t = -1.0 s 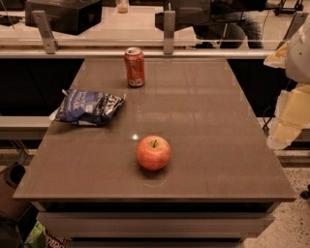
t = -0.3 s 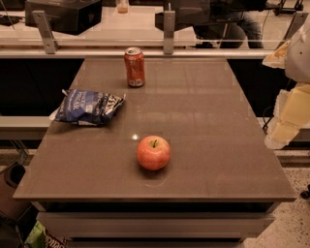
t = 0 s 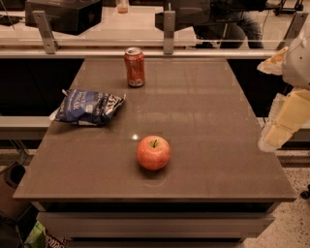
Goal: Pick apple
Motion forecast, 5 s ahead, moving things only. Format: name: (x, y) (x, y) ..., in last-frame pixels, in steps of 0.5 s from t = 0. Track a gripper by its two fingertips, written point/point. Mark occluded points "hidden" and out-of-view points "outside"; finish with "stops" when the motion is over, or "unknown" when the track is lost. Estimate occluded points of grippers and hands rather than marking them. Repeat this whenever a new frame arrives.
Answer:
robot gripper: (258, 68)/(262, 147) (246, 77)/(246, 152) (228, 84)/(224, 155) (223, 88)/(217, 156) (214, 95)/(205, 159) (202, 103)/(190, 164) (194, 109)/(181, 169) (190, 114)/(175, 174) (187, 118)/(171, 180) (179, 116)/(163, 178) (171, 116)/(156, 178)

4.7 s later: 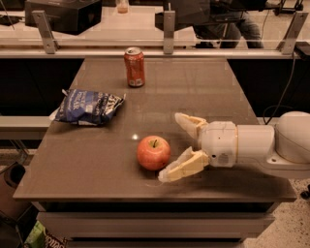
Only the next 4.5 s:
red apple: (154, 153) (154, 153) (153, 150) (152, 147) (151, 147) (150, 147) (153, 139) (158, 125) (168, 110) (178, 94)
robot gripper: (176, 116)/(161, 178) (169, 116)/(154, 177) (160, 124)/(148, 170) (154, 132)/(144, 163) (153, 132)/(143, 162) (152, 132)/(142, 163) (155, 123)/(146, 154) (160, 110)/(151, 141) (170, 95)/(160, 125) (181, 78)/(170, 109)

